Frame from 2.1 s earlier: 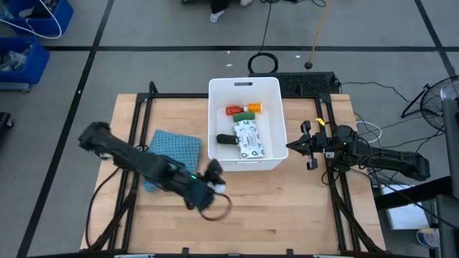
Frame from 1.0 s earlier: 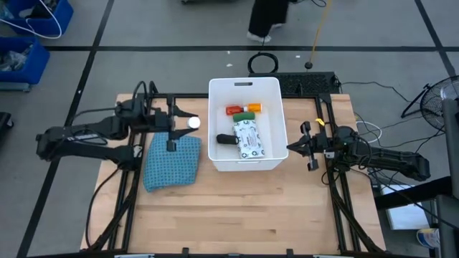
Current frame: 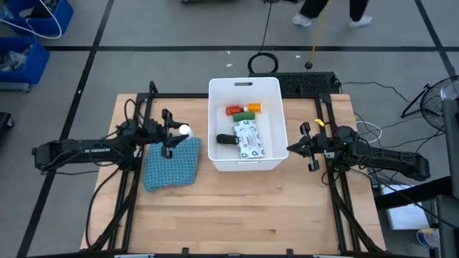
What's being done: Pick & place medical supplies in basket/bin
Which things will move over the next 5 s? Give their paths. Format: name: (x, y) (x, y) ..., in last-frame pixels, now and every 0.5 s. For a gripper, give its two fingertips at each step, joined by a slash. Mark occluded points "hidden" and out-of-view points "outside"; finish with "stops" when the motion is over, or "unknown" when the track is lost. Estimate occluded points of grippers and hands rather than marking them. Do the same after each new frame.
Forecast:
small white bottle: (185, 131) (218, 118) (252, 104) (265, 120) (265, 127) (265, 133) stops
robot's left gripper: (188, 125)/(189, 135) (200, 107)/(202, 116) (254, 100)/(254, 108) (268, 117)/(269, 123) (267, 125)/(268, 132) (267, 128)/(267, 135) (267, 131)/(266, 139) (270, 134)/(269, 142) (271, 123)/(269, 133) (224, 125)/(224, 126) (198, 136)/(198, 136)

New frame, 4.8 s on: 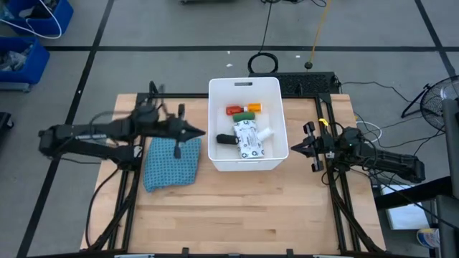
robot's left gripper: (206, 132)/(206, 132) (184, 139)/(184, 139) (183, 147)/(183, 147) stops

